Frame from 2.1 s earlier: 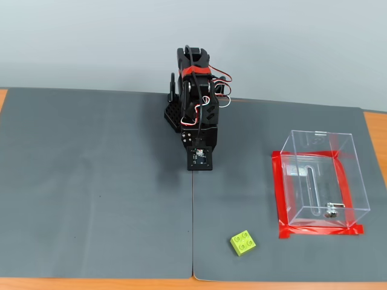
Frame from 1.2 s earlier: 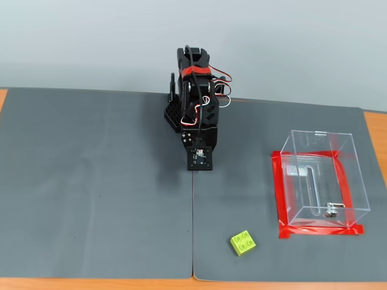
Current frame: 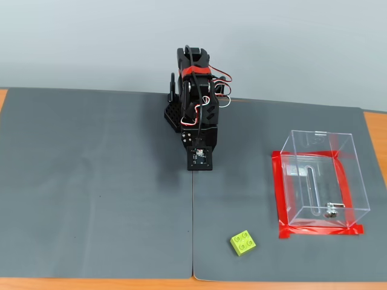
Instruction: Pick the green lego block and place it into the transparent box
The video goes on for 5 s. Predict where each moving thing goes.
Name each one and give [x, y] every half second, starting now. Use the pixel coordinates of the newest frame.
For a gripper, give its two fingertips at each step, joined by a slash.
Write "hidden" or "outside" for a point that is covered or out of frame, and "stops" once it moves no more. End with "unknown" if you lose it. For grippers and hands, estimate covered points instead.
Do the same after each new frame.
gripper: [199, 170]/[199, 170] [199, 170]/[199, 170] [199, 170]/[199, 170] [199, 173]/[199, 173] [201, 174]/[201, 174] [217, 176]/[217, 176] [232, 195]/[232, 195] [239, 214]/[238, 215] [250, 229]/[230, 239] [256, 227]/[238, 238] [258, 233]/[241, 244]

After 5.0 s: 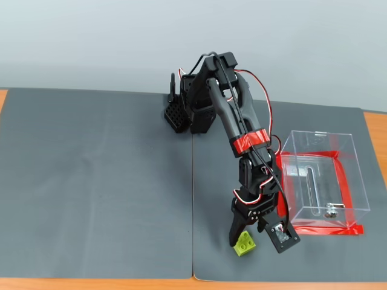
green lego block: [243, 243] [243, 243] [243, 243] [244, 243] [245, 243] [248, 242] [258, 230] [272, 212] [314, 178] [334, 161] [333, 167]
gripper: [258, 233]/[241, 244] [255, 233]/[238, 244] [256, 238]/[239, 248] [256, 238]/[239, 248] [254, 238]/[237, 249] [253, 239]/[245, 244] [263, 234]/[254, 239] [275, 212]/[265, 217] [322, 178]/[316, 185] [337, 158]/[334, 166] [331, 165]/[329, 172]

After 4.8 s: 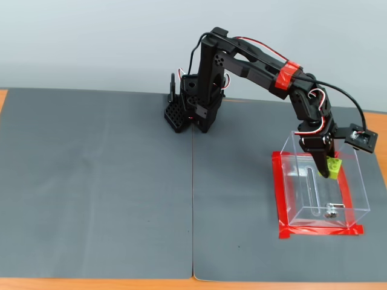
green lego block: [330, 167] [336, 167] [335, 180] [334, 192] [334, 202] stops
gripper: [332, 164]/[330, 172] [338, 164]/[336, 172] [338, 164]/[334, 179] [338, 164]/[336, 170] [333, 169]/[333, 169] [277, 172]/[277, 172] [232, 171]/[231, 171] [208, 175]/[208, 175] [201, 186]/[201, 186] [197, 175]/[197, 175] [196, 173]/[196, 173]

